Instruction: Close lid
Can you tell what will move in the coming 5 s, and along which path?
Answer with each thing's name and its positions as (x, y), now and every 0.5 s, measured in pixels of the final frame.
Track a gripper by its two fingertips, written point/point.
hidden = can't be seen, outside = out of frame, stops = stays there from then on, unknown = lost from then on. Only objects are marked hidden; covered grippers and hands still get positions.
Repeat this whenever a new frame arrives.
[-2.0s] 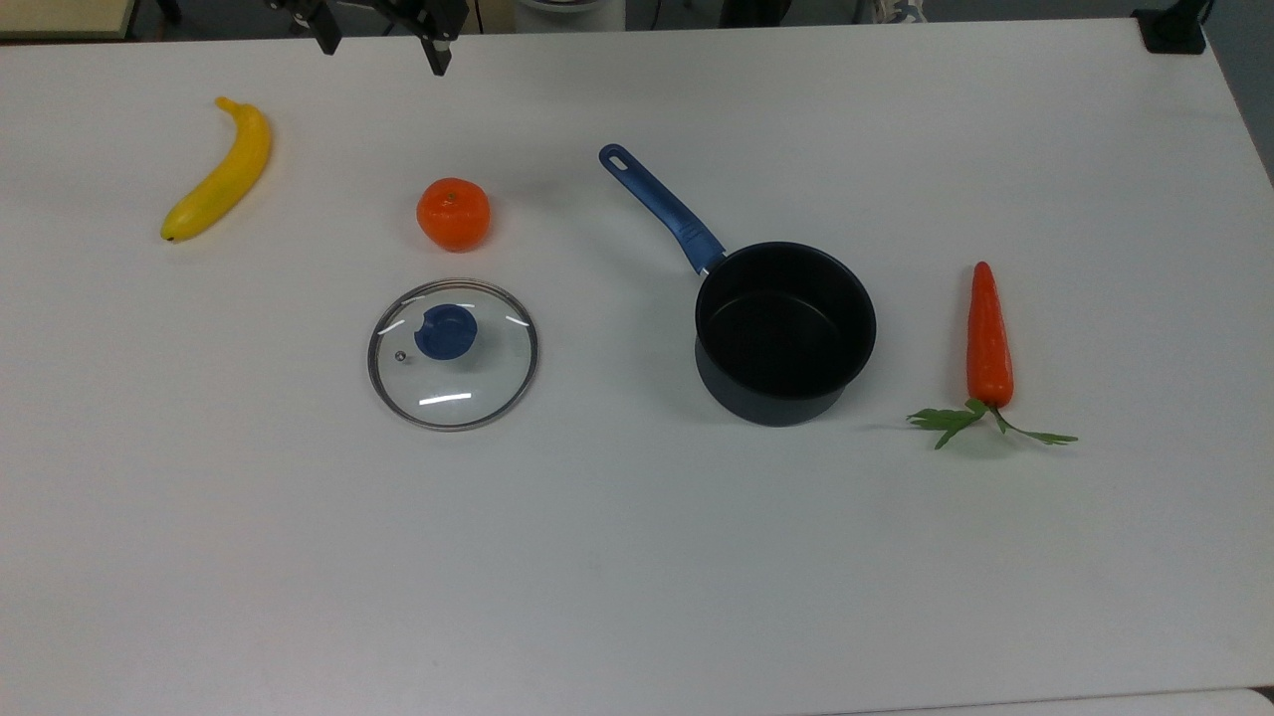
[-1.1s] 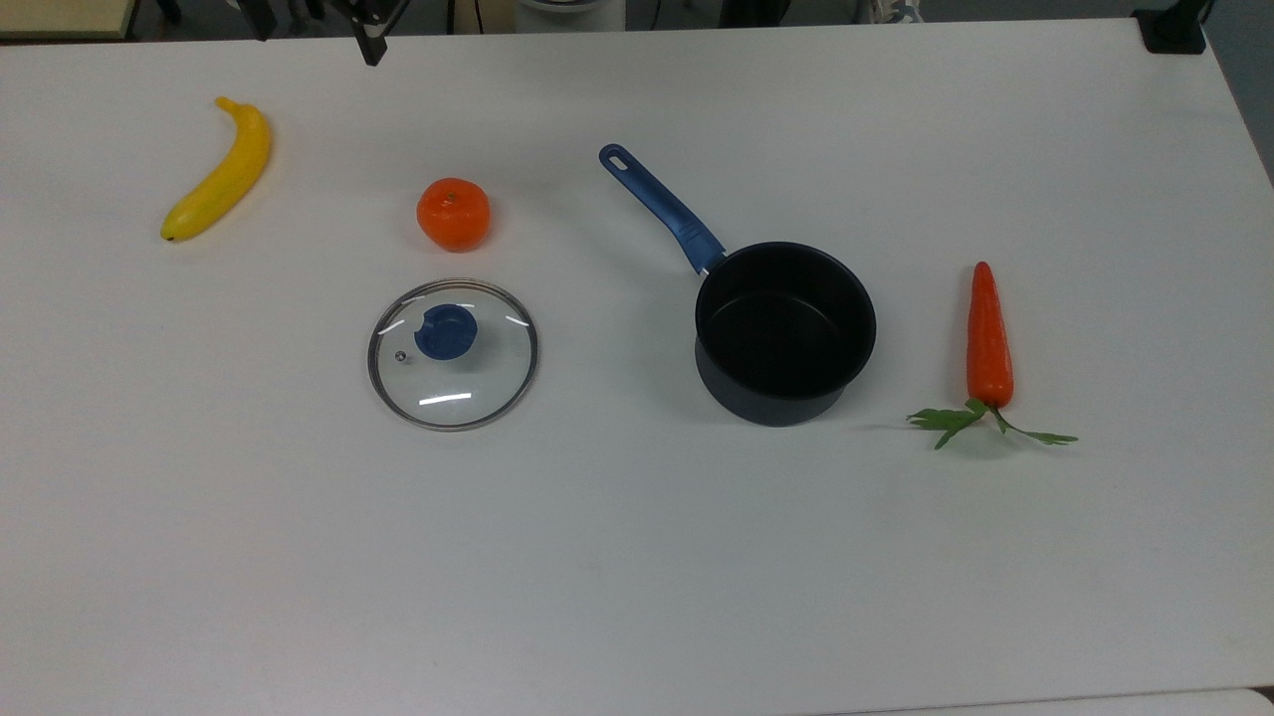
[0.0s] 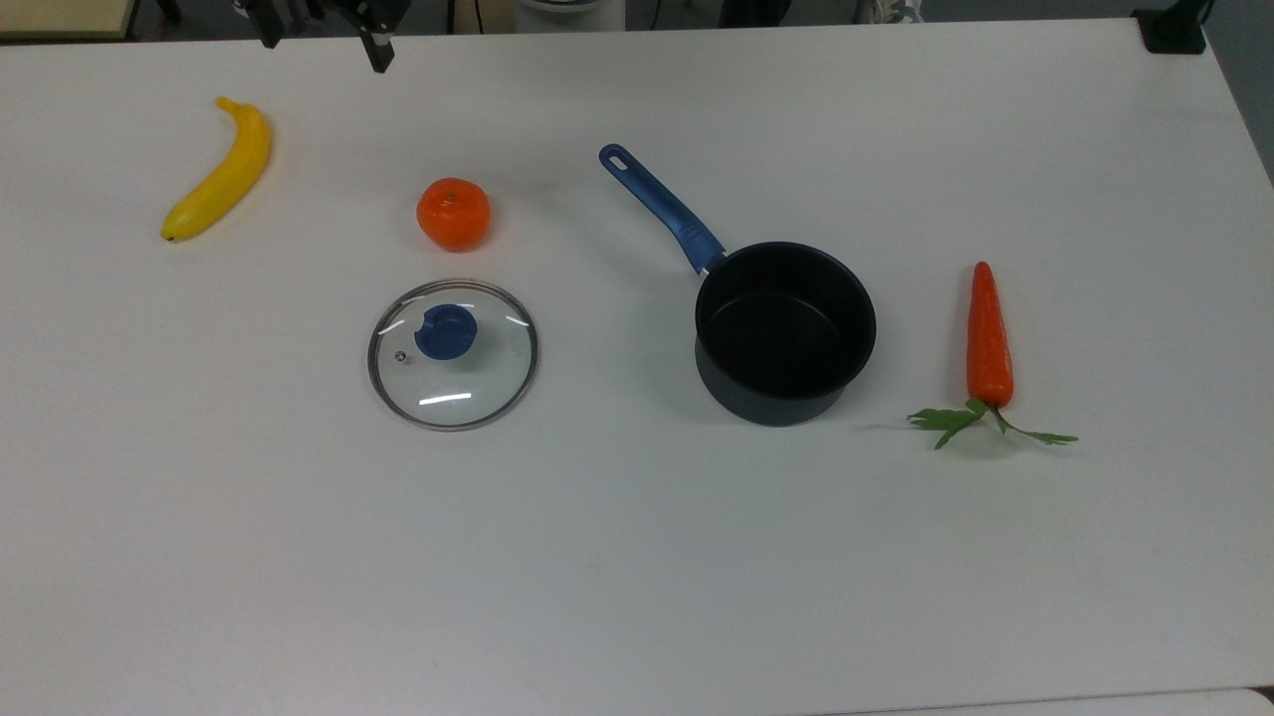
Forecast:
black robot gripper: (271, 46)/(380, 72) (267, 44)/(377, 70) (270, 46)/(380, 72) (281, 62)/(390, 88) (314, 161)/(416, 188) (330, 271)/(427, 297) (378, 307)/(473, 329) (389, 314)/(476, 338) (393, 320)/(476, 344) (400, 326)/(474, 348) (407, 328)/(474, 350)

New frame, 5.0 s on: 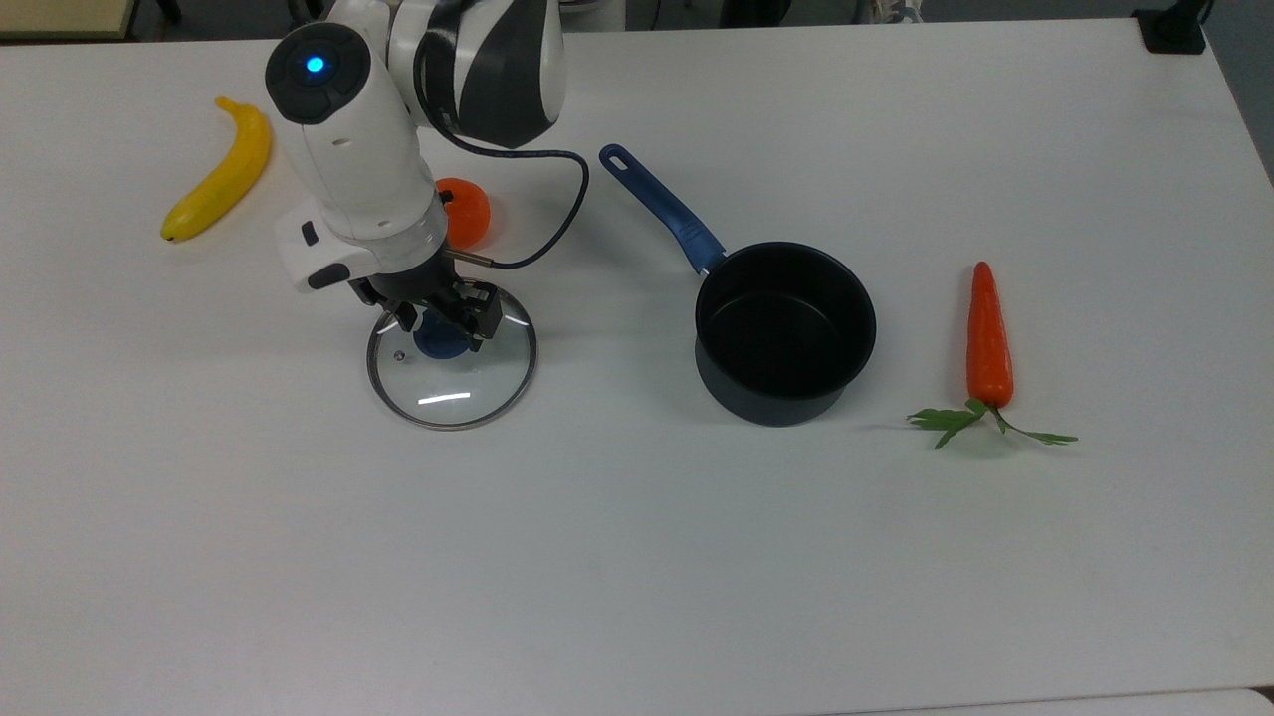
glass lid with blue knob: (452, 354) (456, 354) (456, 356) (444, 323) (519, 269) (647, 284) (735, 295) (768, 305) (780, 315) (787, 318) (794, 316)
black robot gripper: (406, 328)/(474, 350) (419, 330)/(479, 352) (418, 330)/(478, 352) (404, 295)/(468, 321) (481, 238)/(545, 265) (615, 247)/(680, 266) (705, 260)/(779, 272) (740, 275)/(816, 284) (754, 288)/(827, 295) (761, 292)/(835, 298) (753, 282)/(847, 288)

